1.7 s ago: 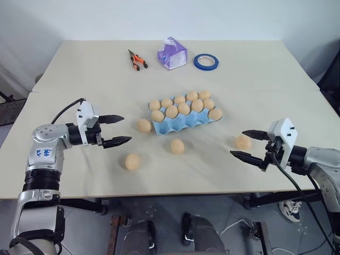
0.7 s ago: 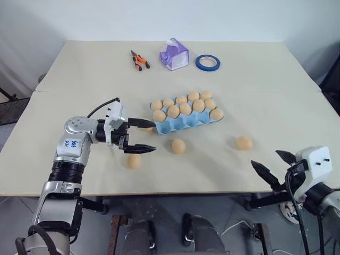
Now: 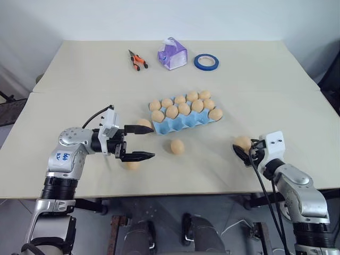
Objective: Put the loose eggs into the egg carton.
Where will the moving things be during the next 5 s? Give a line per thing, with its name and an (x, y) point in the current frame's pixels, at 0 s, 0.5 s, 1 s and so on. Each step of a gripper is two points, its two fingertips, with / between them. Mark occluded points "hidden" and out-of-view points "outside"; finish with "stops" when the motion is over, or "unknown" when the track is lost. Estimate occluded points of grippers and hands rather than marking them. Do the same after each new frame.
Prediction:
brown egg: (242, 144) (222, 127) (203, 110) (201, 114) (202, 117) stops
brown egg: (177, 147) (177, 147) (177, 147) (177, 147) (177, 147) (176, 147) (176, 148) (179, 139) (187, 121) (189, 114) (187, 120)
left gripper: (154, 130)/(155, 155) (149, 128)/(153, 152) (144, 127)/(150, 150) (136, 125)/(142, 148) (122, 127)/(129, 149) (103, 146)/(107, 169) (101, 146)/(107, 170) (102, 145)/(109, 168) (105, 143)/(113, 166) (108, 141)/(115, 164) (107, 140)/(117, 162)
right gripper: (249, 139)/(233, 145) (229, 124)/(214, 130) (210, 108)/(196, 115) (217, 115)/(203, 127) (235, 130)/(221, 147) (223, 133)/(209, 152) (192, 138)/(179, 155) (182, 132)/(172, 145) (190, 116)/(180, 125) (194, 104)/(182, 116) (200, 110)/(187, 129)

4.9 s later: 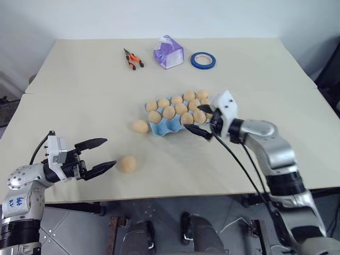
brown egg: (199, 117) (201, 117) (202, 117) (201, 117) (203, 118) (206, 118) (209, 118) (207, 118) stops
brown egg: (186, 120) (188, 120) (189, 120) (188, 120) (191, 120) stops
brown egg: (129, 164) (130, 164) (132, 164) (131, 165) (144, 141) (159, 120) (176, 115) (181, 123) stops
brown egg: (140, 126) (142, 126) (143, 126) (143, 126) (146, 126) (149, 126) (151, 125) (148, 125) stops
left gripper: (107, 140)/(117, 161) (103, 141)/(118, 162) (102, 143)/(121, 162) (126, 151)/(146, 166) (140, 131)/(157, 141) (154, 114)/(170, 120) (171, 108)/(186, 113) (174, 105)/(192, 121) (147, 123)/(163, 141) (102, 139)/(117, 156) (131, 113)/(144, 129)
right gripper: (197, 107)/(183, 125) (210, 124)/(201, 145) (222, 140)/(218, 164) (220, 138)/(216, 162) (221, 137)/(215, 161) (223, 135)/(216, 159) (231, 129)/(221, 153) (233, 130)/(222, 153) (236, 127)/(223, 149) (237, 127)/(225, 148) (238, 130)/(225, 150)

